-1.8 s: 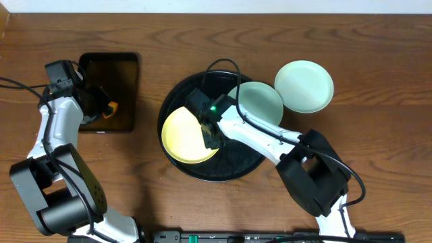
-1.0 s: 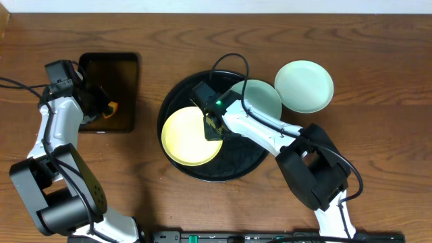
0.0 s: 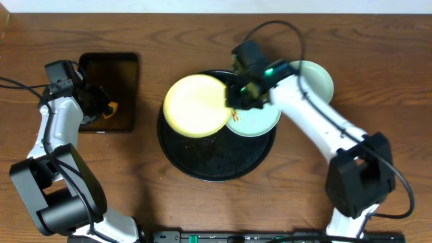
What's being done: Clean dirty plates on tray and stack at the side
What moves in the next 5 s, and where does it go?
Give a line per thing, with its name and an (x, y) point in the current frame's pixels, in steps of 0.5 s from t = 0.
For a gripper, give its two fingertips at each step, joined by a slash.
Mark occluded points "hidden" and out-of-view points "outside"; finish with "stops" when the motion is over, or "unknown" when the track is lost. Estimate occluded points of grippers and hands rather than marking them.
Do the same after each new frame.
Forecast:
yellow plate: (197, 106) (278, 72) (307, 76) (305, 85) stops
pale green plate: (251, 108) (251, 108) (251, 108) (251, 108) (251, 108) (251, 108) (247, 108) (235, 110) (219, 114) (213, 115) (213, 115)
orange and green sponge: (105, 104) (105, 104) (105, 104) (105, 104) (105, 104) (105, 104) (105, 104) (105, 103) (110, 97) (111, 78) (153, 90)
robot's left gripper: (103, 104)/(104, 103) (103, 104)/(104, 103) (103, 104)/(104, 103) (103, 104)/(104, 103) (103, 104)/(104, 103) (103, 104)/(104, 103) (103, 104)/(104, 103) (103, 104)/(104, 103) (108, 101)/(109, 101) (115, 80)/(116, 79) (180, 94)/(181, 94)
robot's right gripper: (233, 101)/(233, 101) (323, 85)/(323, 85) (333, 79)/(343, 85) (296, 82)/(313, 88) (267, 97)/(287, 95) (272, 99)/(285, 98) (275, 103)/(276, 102) (262, 104)/(262, 104) (240, 108)/(240, 108) stops

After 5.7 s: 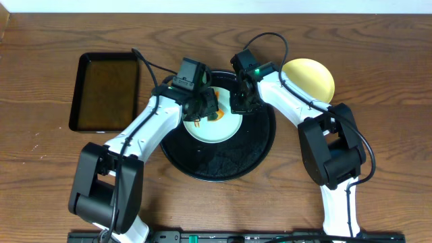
pale green plate: (213, 115) (213, 115) (213, 115) (212, 115) (211, 115) (211, 115) (211, 115) (211, 115) (209, 116) (205, 117) (205, 116)
orange and green sponge: (212, 106) (209, 109) (203, 116) (193, 114) (197, 110) (203, 110) (191, 112) (193, 112) (198, 115) (187, 116) (165, 100)
round black tray: (217, 126) (217, 126) (217, 126) (215, 126) (215, 126) (215, 126) (214, 126) (214, 126) (213, 126) (208, 128) (208, 128)
robot's left gripper: (211, 107)/(212, 107) (208, 110)/(209, 110) (199, 118)/(200, 118) (186, 120)/(187, 119) (209, 107)/(210, 107) (200, 112)/(201, 112) (184, 117)/(185, 117) (196, 111)/(197, 111) (192, 118)/(193, 118) (175, 121)/(176, 120) (160, 98)/(161, 97)

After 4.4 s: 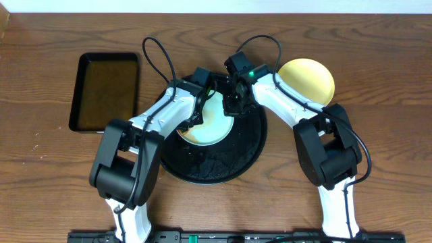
pale green plate: (205, 117) (205, 117) (205, 116) (208, 109) (215, 92) (218, 78) (217, 89) (218, 96) (222, 102) (228, 113) (228, 113)
orange and green sponge: (188, 120) (171, 103) (136, 94) (112, 95) (109, 99) stops
robot's left gripper: (177, 123)/(178, 122) (164, 99)/(165, 99) (127, 90)/(128, 89) (109, 100)/(110, 99) (107, 101)/(108, 101) stops
robot's right gripper: (233, 114)/(233, 114) (233, 114)/(233, 114) (233, 114)/(233, 114) (244, 104)/(244, 104) (250, 77)/(250, 77) (228, 63)/(228, 63) (215, 67)/(215, 67) (230, 87)/(230, 87) (258, 81)/(258, 81) (311, 70)/(315, 72) (251, 100)/(261, 99)

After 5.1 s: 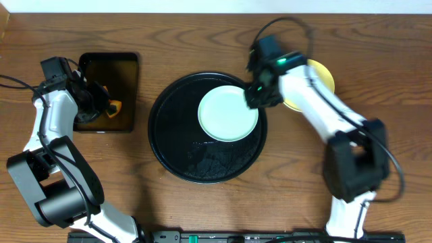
pale green plate: (228, 113) (231, 115) (233, 118) (232, 119) (225, 124) (216, 131) (216, 131) (216, 131) (212, 131) (228, 112) (266, 85)
robot's right gripper: (248, 107)/(257, 106) (249, 117)/(262, 116) (232, 120)/(244, 118) (232, 116)/(232, 116) (199, 142)/(199, 142) (197, 121)/(211, 114) (239, 102)/(250, 99) (230, 125)/(252, 119) (239, 126)/(239, 126) (249, 105)/(249, 105) (310, 86)/(310, 86)

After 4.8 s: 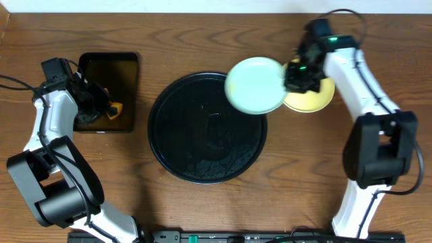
pale green plate: (256, 86) (287, 85) (306, 84) stops
orange and green sponge: (108, 103) (108, 103) (108, 103) (108, 103) (105, 93) (103, 98) (102, 102) stops
robot's left gripper: (108, 106)/(109, 105) (108, 106)/(109, 105) (108, 106)/(109, 105) (108, 105)/(109, 104) (104, 95)/(105, 93) (96, 100)/(111, 85) (99, 101)/(116, 83) (107, 116)/(124, 96) stops
robot's right gripper: (288, 89)/(288, 89) (335, 85)/(335, 85) (317, 81)/(335, 91) (250, 93)/(277, 95) (216, 108)/(244, 98) (205, 115)/(232, 103) (204, 123)/(231, 111) (240, 127)/(276, 107) (257, 150)/(292, 129) (257, 151)/(291, 129) (259, 152)/(291, 134)

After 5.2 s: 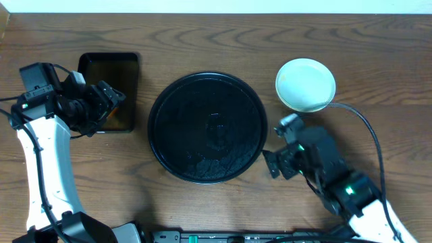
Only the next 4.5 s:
robot's left gripper: (107, 116)/(124, 96) (107, 116)/(124, 96) (107, 117)/(124, 96) (107, 117)/(124, 96) (107, 117)/(124, 96) (107, 117)/(124, 96) (106, 121)/(124, 99) (129, 141)/(154, 131) (133, 150)/(158, 145) (134, 153)/(159, 149)
robot's right gripper: (265, 152)/(296, 136) (280, 156)/(311, 142) (302, 145)/(337, 137) (317, 136)/(356, 131) (318, 138)/(356, 136) stops

